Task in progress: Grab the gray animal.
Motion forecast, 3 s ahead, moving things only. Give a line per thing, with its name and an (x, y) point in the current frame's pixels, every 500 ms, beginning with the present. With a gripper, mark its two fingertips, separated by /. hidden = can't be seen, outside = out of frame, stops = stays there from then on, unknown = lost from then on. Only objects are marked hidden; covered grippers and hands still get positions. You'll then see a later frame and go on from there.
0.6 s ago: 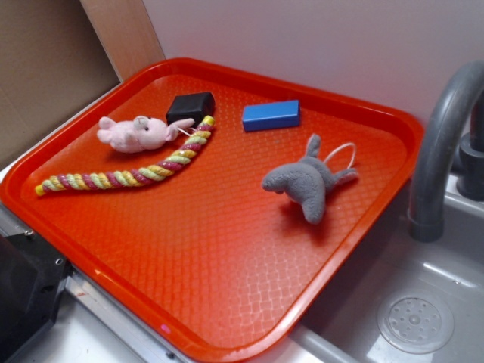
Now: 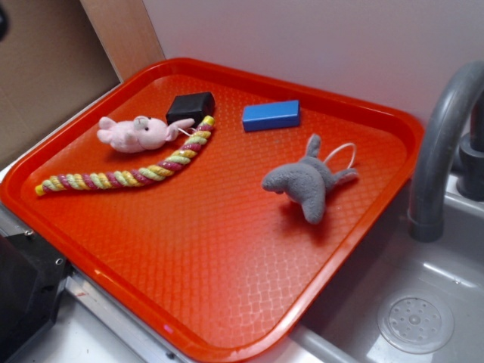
gray plush animal: (307, 180) (307, 180) (307, 183) (307, 189) (310, 195) (209, 101) (148, 44)
black robot gripper: outside outside (199, 137)/(254, 118) (263, 185)/(316, 177) (284, 197)/(328, 197) (194, 105)/(228, 104) (139, 50)/(168, 48)

